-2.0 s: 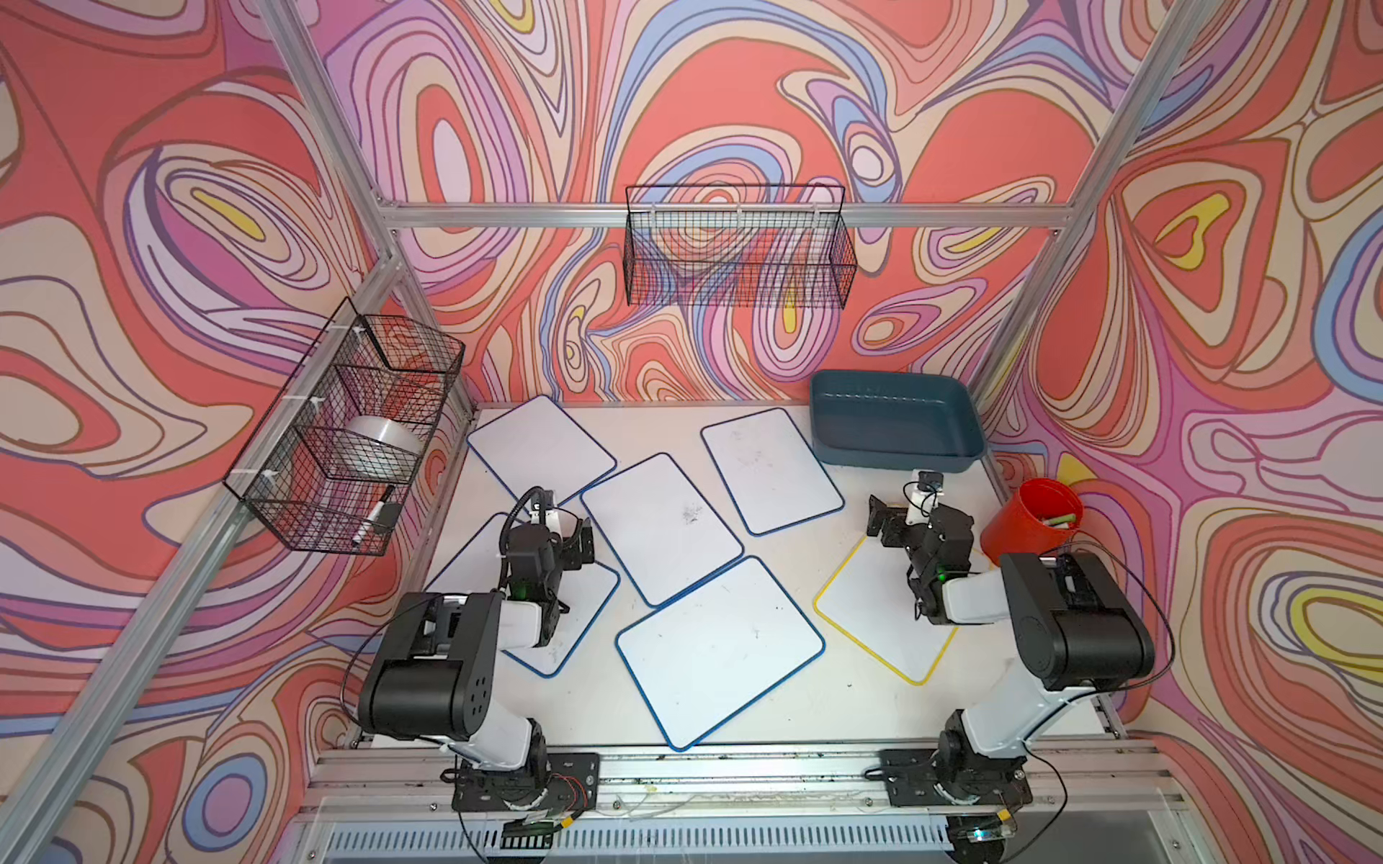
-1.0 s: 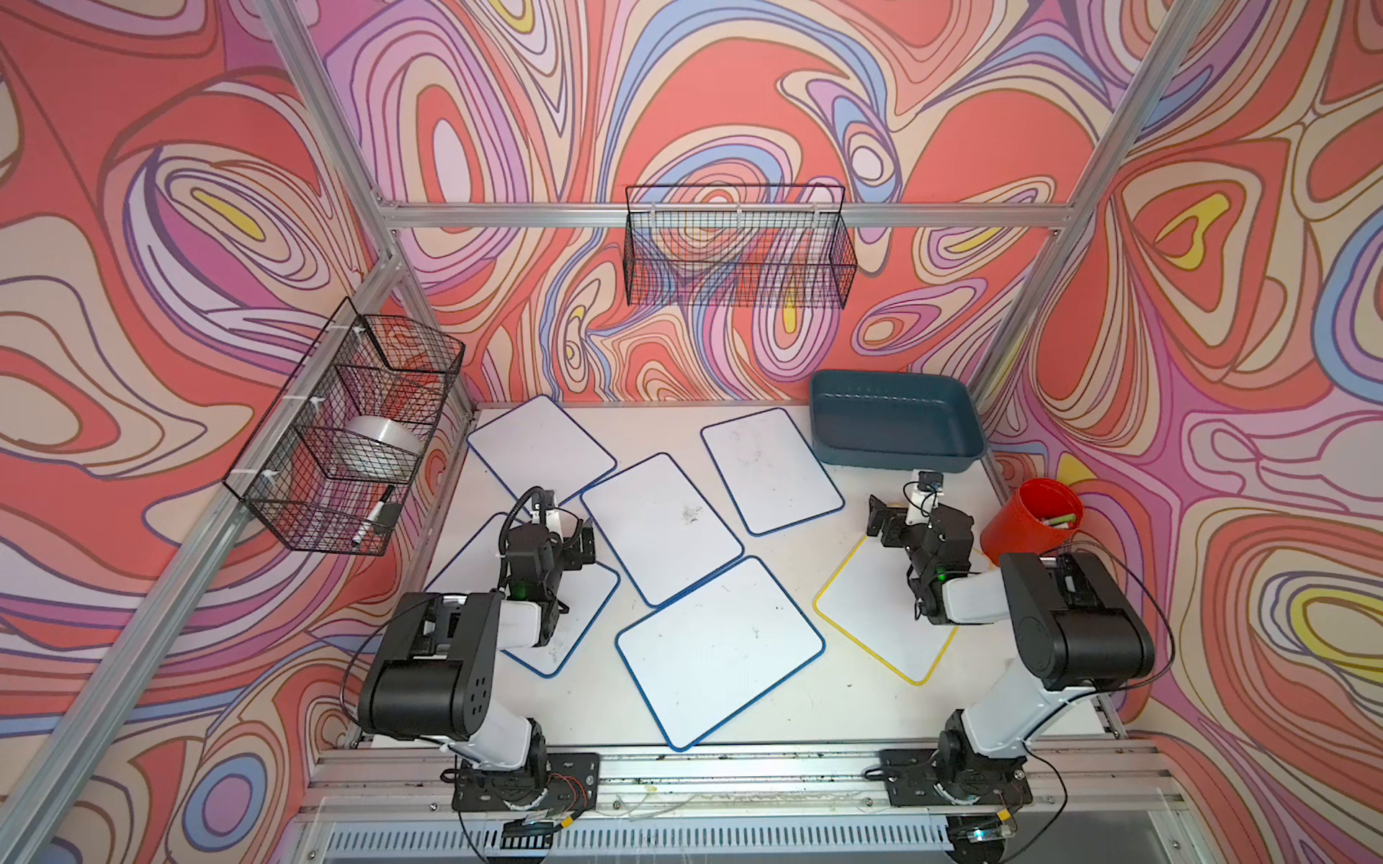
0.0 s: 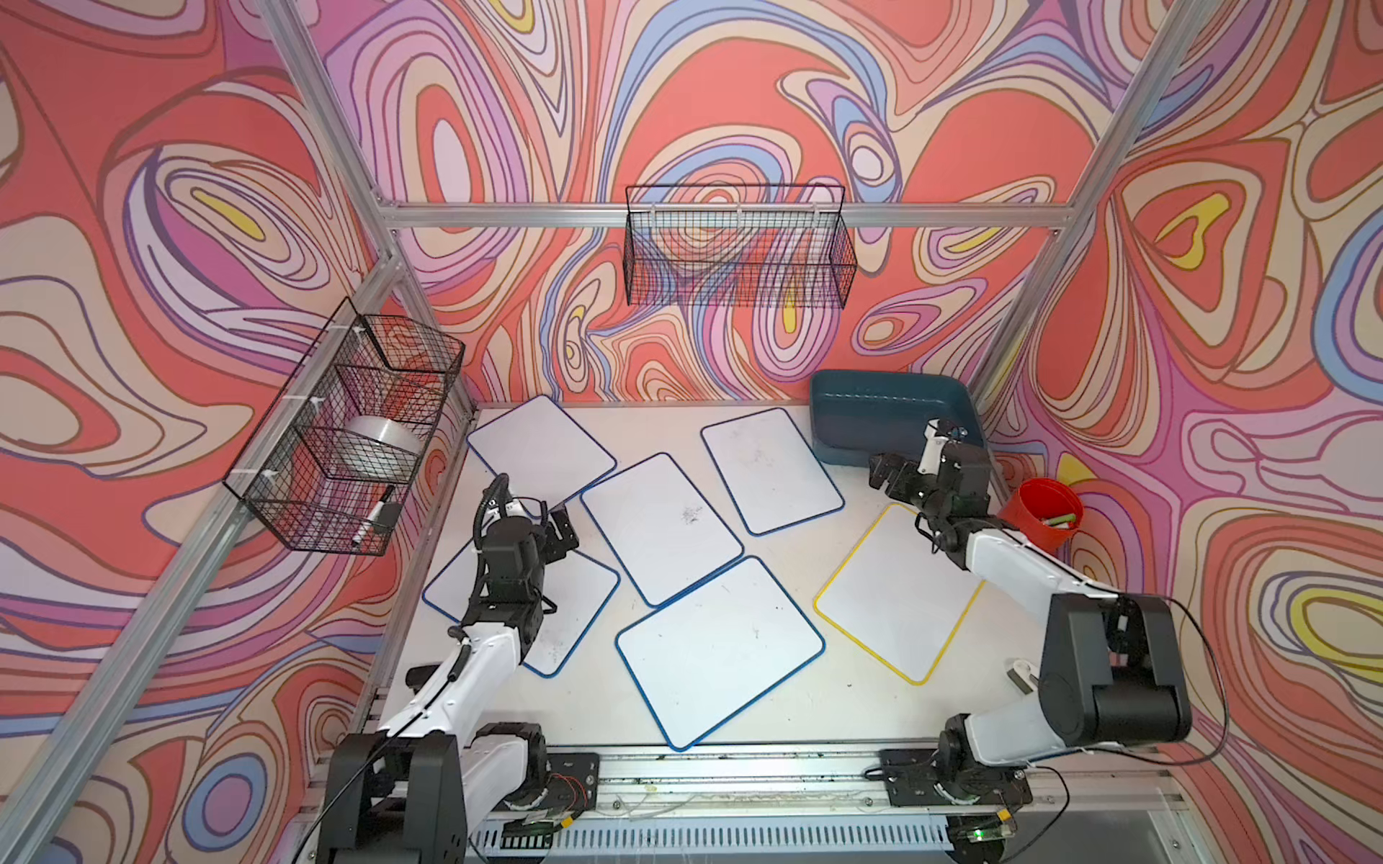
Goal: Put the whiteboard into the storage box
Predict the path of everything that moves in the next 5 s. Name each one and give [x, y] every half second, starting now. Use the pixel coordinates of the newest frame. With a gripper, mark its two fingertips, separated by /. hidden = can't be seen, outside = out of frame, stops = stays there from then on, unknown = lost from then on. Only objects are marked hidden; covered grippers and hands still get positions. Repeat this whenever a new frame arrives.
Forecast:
robot's left gripper: [505, 526]/[558, 508] [560, 565]/[602, 541] [583, 571]/[619, 540] [598, 556]/[629, 526] [610, 553]/[638, 524] [611, 550]/[640, 521] [611, 550]/[639, 519] [610, 550]/[636, 517] [611, 549]/[635, 515] [612, 544]/[636, 510] [617, 536]/[638, 503]
robot's right gripper: [873, 458]/[915, 472] [819, 513]/[853, 533] [721, 517]/[755, 524] [689, 504]/[723, 507] [683, 501]/[716, 506] [679, 498]/[709, 506] [679, 494]/[707, 505] [681, 494]/[707, 507] stops

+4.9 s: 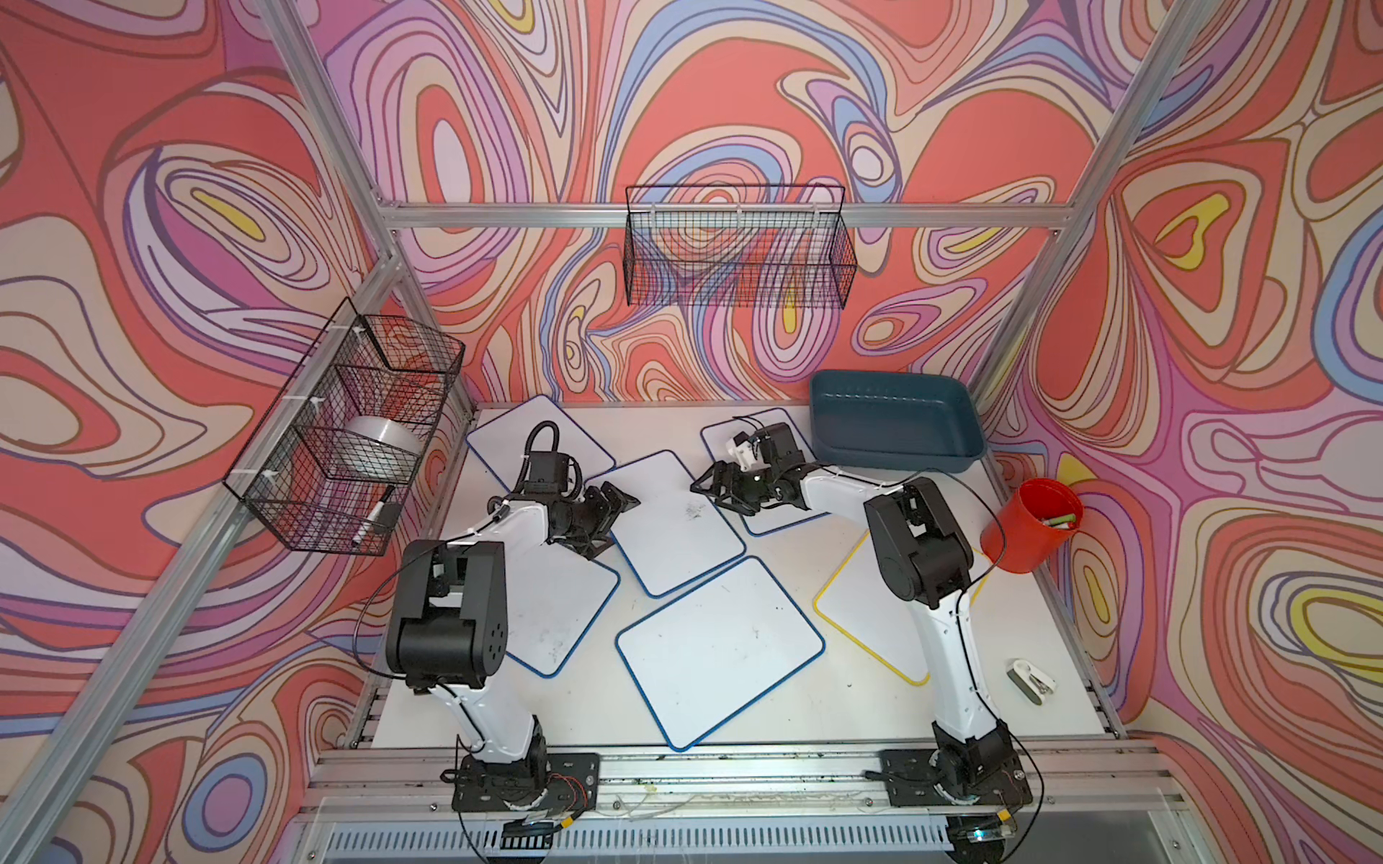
blue-framed whiteboard: [663, 523] [668, 512] [672, 492] [672, 483] [669, 481] [667, 480] [664, 480] [659, 481] [649, 486] stops
robot's left gripper: [617, 538]/[638, 505] [618, 520]/[638, 488] [621, 489]/[637, 460] [626, 468]/[640, 443] [626, 458]/[637, 434] [633, 450]/[640, 428] [659, 483]/[663, 459] [659, 484]/[670, 459] [643, 508]/[665, 484] [627, 509]/[643, 493] [621, 499]/[632, 488]
robot's right gripper: [691, 489]/[713, 504] [694, 490]/[716, 503] [695, 491]/[717, 503] [693, 495]/[715, 509] [691, 497]/[711, 513] [687, 499]/[704, 518] [674, 505]/[689, 524] [673, 508]/[689, 526] stops

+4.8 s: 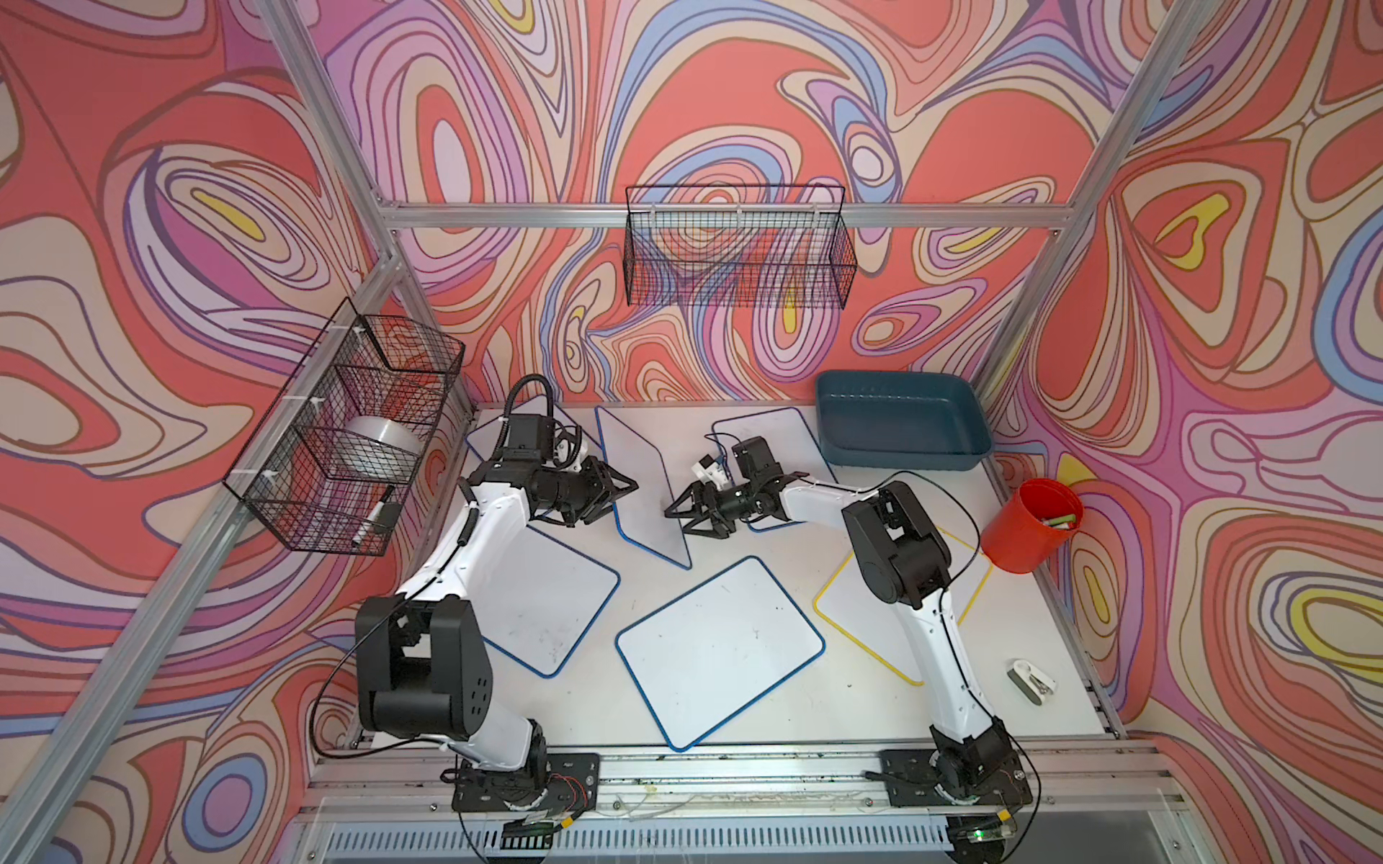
blue-framed whiteboard: [644, 488] [643, 488] [634, 486] [637, 468] [660, 449] [681, 449] [697, 452] [726, 452] [799, 437] [866, 418] [902, 414]
robot's left gripper: [621, 502]/[634, 488] [622, 513]/[631, 504] [618, 512]/[618, 512] [602, 503]/[602, 503] [617, 485]/[617, 485] [639, 491]/[639, 490] [643, 499]/[644, 497] [619, 508]/[627, 496] [596, 520]/[610, 512] stops
robot's right gripper: [668, 515]/[685, 531] [668, 517]/[686, 532] [669, 520]/[687, 536] [681, 507]/[702, 524] [726, 449]/[737, 466] [728, 454]/[731, 463] [739, 452]/[739, 454] [762, 452]/[763, 453] [839, 443]/[840, 445] [891, 423]/[891, 425] [920, 431]/[919, 433]

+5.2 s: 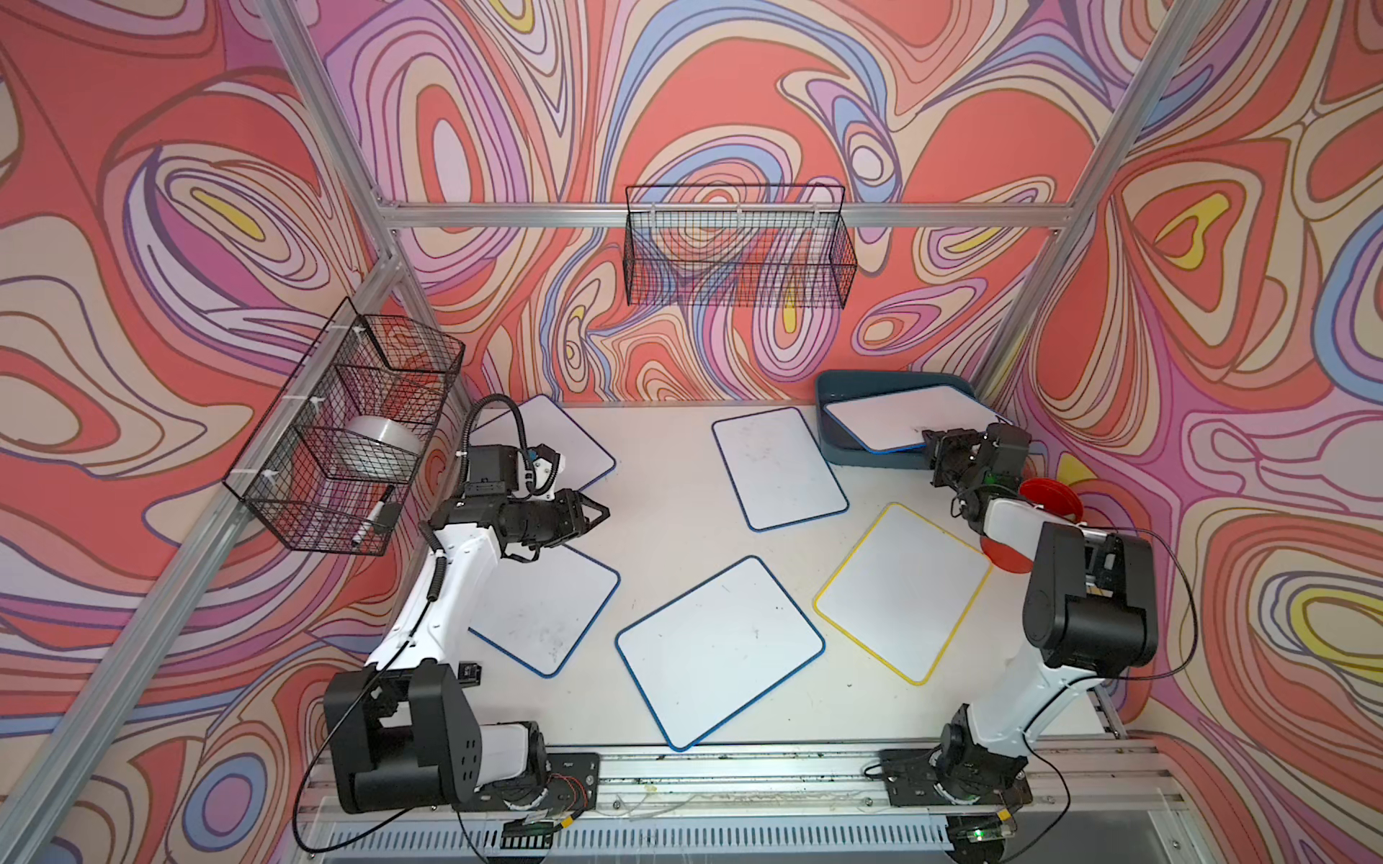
blue-framed whiteboard: [720, 650] [720, 650] [720, 650] [720, 650] [720, 650] [720, 650] [720, 650] [714, 645] [688, 619] [668, 594] [656, 579]
robot's left gripper: [589, 521]/[604, 515] [590, 521]/[604, 515] [589, 522]/[604, 515] [590, 523]/[605, 516] [602, 529]/[618, 522] [620, 561]/[638, 557] [624, 568]/[643, 564] [630, 575]/[650, 572] stops
robot's right gripper: [928, 432]/[928, 434] [935, 414]/[933, 427] [922, 400]/[924, 420] [860, 430]/[871, 446] [778, 532]/[794, 542] [777, 632]/[796, 640] [777, 667]/[799, 677] [757, 679]/[780, 688] [726, 638]/[748, 644] [718, 589]/[739, 594] [701, 556]/[720, 559]

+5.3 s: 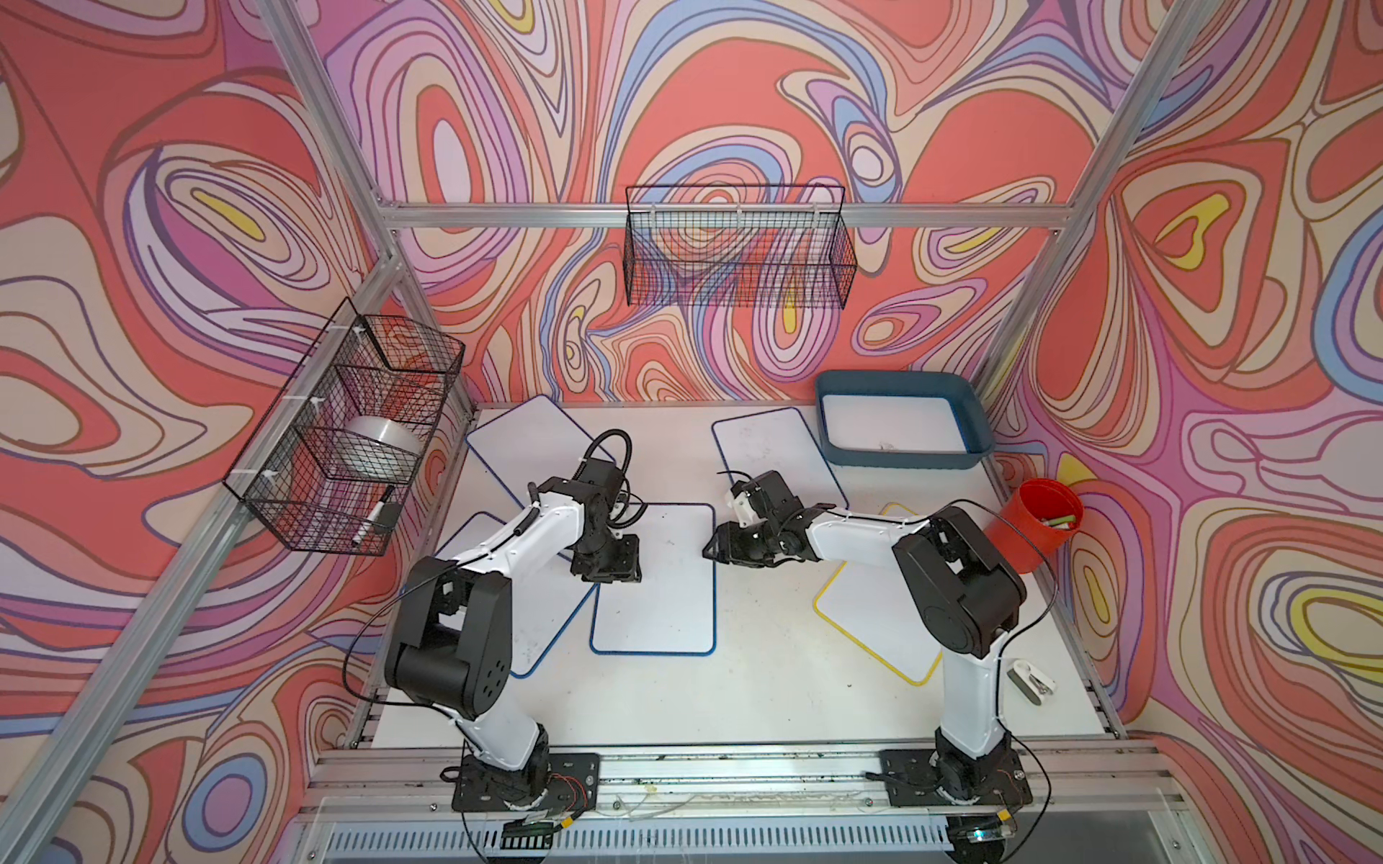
robot's left gripper: [613, 579]/[636, 579] [612, 562]/[636, 559] [598, 565]/[625, 559] [606, 568]/[633, 561] [616, 577]/[643, 571] [596, 555]/[624, 548] [603, 562]/[630, 555] [617, 577]/[645, 568] [657, 555]/[682, 543] [634, 552]/[661, 540] [600, 629]/[634, 611]

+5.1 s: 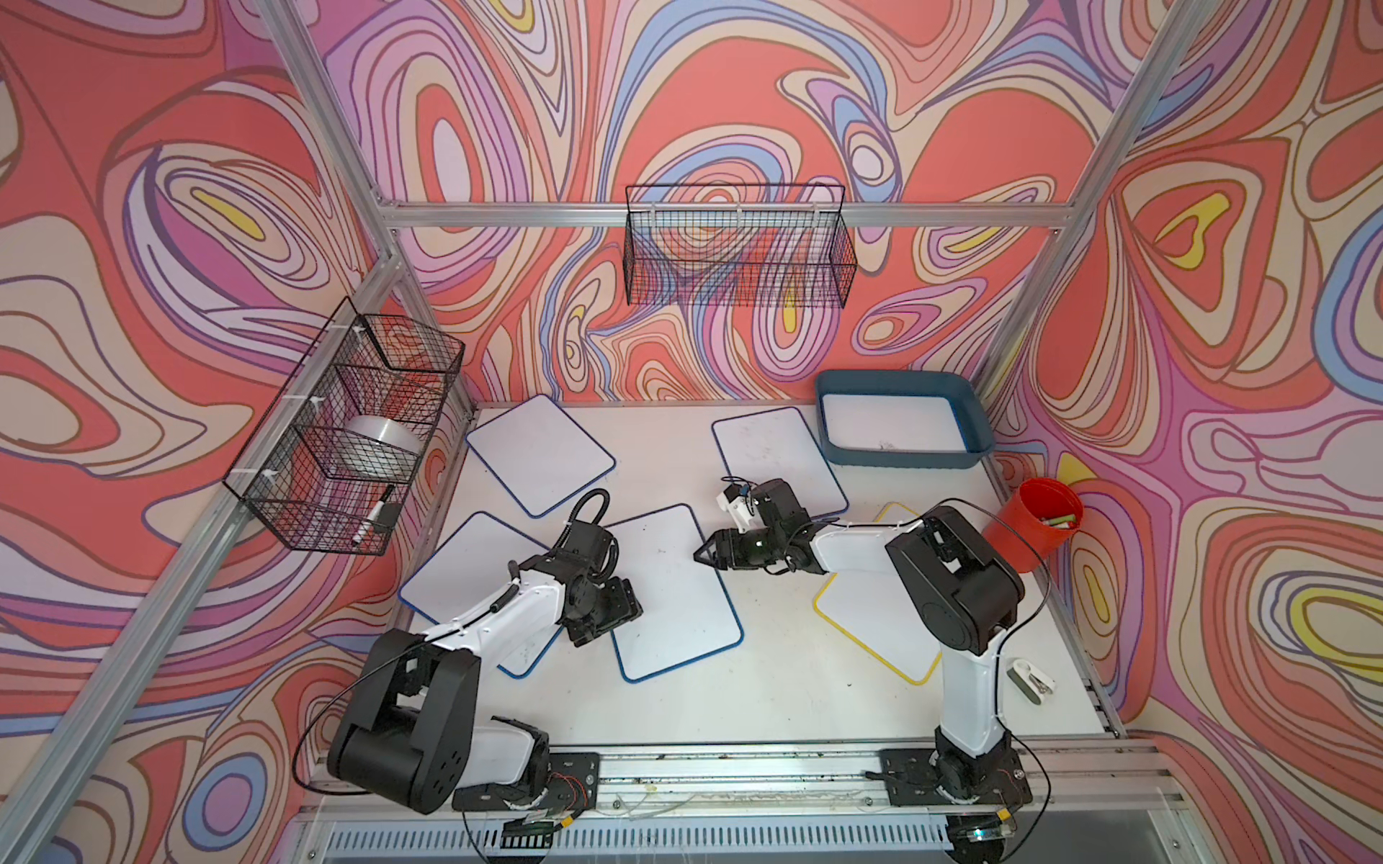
blue-framed whiteboard: [666, 592] [674, 588] [683, 579] [685, 581] [689, 585] [689, 585] [693, 577] [698, 559] [702, 544] stops
robot's left gripper: [601, 631]/[636, 613] [618, 613]/[649, 593] [630, 601]/[660, 579] [631, 598]/[660, 576] [631, 596]/[661, 575] [632, 595]/[661, 574] [635, 593]/[663, 572] [646, 588]/[671, 566] [657, 587]/[681, 565] stops
robot's right gripper: [696, 558]/[714, 559] [699, 550]/[717, 551] [705, 539]/[724, 541] [711, 543]/[729, 546] [717, 550]/[735, 553] [720, 552]/[737, 555] [720, 537]/[735, 539] [716, 506]/[728, 507] [712, 494]/[722, 493] stops

